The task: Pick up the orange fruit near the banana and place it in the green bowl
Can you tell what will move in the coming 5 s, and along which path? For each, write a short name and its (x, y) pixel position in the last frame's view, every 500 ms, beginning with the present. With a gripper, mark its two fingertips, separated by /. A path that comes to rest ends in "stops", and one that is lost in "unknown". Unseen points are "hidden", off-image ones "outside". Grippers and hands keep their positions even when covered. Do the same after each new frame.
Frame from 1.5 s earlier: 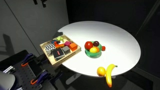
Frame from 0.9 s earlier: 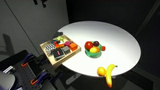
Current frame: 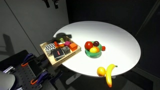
gripper: (57, 9)/(49, 8) (65, 13)/(57, 11) (78, 23)/(70, 19) (85, 38)/(76, 33) (90, 47)/(81, 40) (91, 47)/(82, 41) (91, 49)/(82, 42) (95, 58)/(85, 50) (100, 65)/(90, 57) (105, 66)/(94, 59) (108, 69)/(96, 63)

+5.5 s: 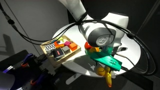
orange fruit: (101, 71) (101, 71) (101, 71) (102, 71) (104, 66) (102, 58) (100, 52) (99, 46) (98, 44) (99, 47) (99, 47)
gripper: (109, 72)/(97, 66) (107, 73)/(96, 67) (106, 72)/(98, 68) (106, 71)/(98, 68) (108, 67)/(100, 63) (106, 59)/(99, 55) (105, 51)/(98, 48) (103, 46)/(96, 44) (101, 44)/(95, 42) (103, 44)/(94, 41) (103, 45)/(93, 41)

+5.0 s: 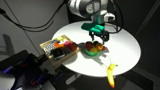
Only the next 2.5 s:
gripper: (103, 45)/(93, 41) (99, 46)/(89, 41) (91, 45)/(81, 40) (83, 42)/(72, 37) (75, 39)/(65, 34) (69, 31)/(58, 26)

